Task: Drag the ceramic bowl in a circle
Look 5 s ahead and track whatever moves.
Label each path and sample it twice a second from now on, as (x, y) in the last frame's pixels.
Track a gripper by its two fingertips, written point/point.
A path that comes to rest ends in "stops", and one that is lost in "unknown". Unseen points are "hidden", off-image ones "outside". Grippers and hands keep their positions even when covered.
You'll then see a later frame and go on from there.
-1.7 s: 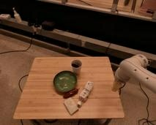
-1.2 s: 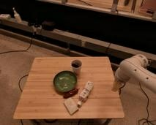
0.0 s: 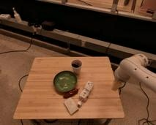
green ceramic bowl: (65, 82) (65, 82) (65, 82) (65, 82) (65, 82) (65, 82) (65, 82) (65, 82) (65, 82) (65, 80) (70, 81)
robot's right gripper: (114, 89)/(117, 73) (110, 88)/(107, 72) (107, 87)/(97, 72) (100, 84)/(90, 70) (100, 84)/(88, 71) (95, 80)/(80, 73) (86, 78)/(72, 74) (85, 80)/(71, 78) (81, 80)/(74, 78) (77, 81)/(76, 81) (79, 84)/(78, 83)

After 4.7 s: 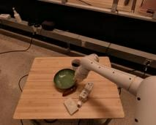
green ceramic bowl: (65, 80) (74, 82) (83, 85) (86, 82) (87, 77) (76, 81) (75, 88) (88, 89) (98, 82) (93, 75) (83, 71)
white cup with dark contents: (77, 66) (77, 66) (77, 66) (76, 66) (76, 66) (71, 64) (71, 64) (71, 64) (71, 64) (70, 64) (69, 63)
dark red chili pepper: (69, 91) (72, 94) (74, 97) (74, 97) (74, 97) (74, 97) (75, 100) (76, 103) stops
plastic bottle with white label: (86, 93) (89, 95) (92, 97) (93, 98) (93, 98) (93, 98) (93, 99) (96, 102) (98, 103) stops
white rectangular sponge: (71, 106) (71, 108) (72, 109) (72, 109) (72, 109) (72, 109) (72, 112) (72, 115) stops
robot's right gripper: (77, 82)/(77, 82) (81, 86)/(81, 85) (93, 91)/(92, 90) (102, 87)/(102, 86) (97, 82)/(96, 82) (85, 85)/(84, 85) (86, 92)/(85, 91) (98, 98)/(97, 97) (109, 90)/(109, 89) (103, 82)/(103, 81) (92, 78)/(91, 77)

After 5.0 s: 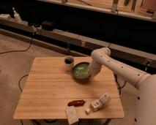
green ceramic bowl: (83, 71) (68, 77) (73, 85) (81, 81) (89, 78) (97, 74) (86, 69) (72, 69) (62, 82) (69, 88) (88, 87)
white cup with dark contents: (69, 63) (62, 61) (62, 62) (62, 62) (62, 62) (62, 62) (62, 62) (59, 61) (57, 61) stops
robot's right gripper: (92, 78)/(91, 77) (79, 81)/(79, 81) (84, 90)/(83, 90) (97, 96)/(96, 96) (107, 93)/(107, 92) (106, 81)/(105, 80) (96, 75)/(95, 74) (81, 75)/(80, 75) (74, 87)/(73, 87) (81, 93)/(81, 93) (99, 93)/(98, 92)

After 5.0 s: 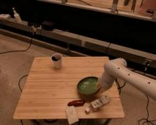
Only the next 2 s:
green ceramic bowl: (88, 87) (98, 76) (90, 69) (76, 71) (63, 75)
robot's right gripper: (99, 93)/(98, 92) (107, 84)/(107, 84) (102, 75)/(101, 74) (83, 73)/(82, 72) (74, 81)/(74, 81)

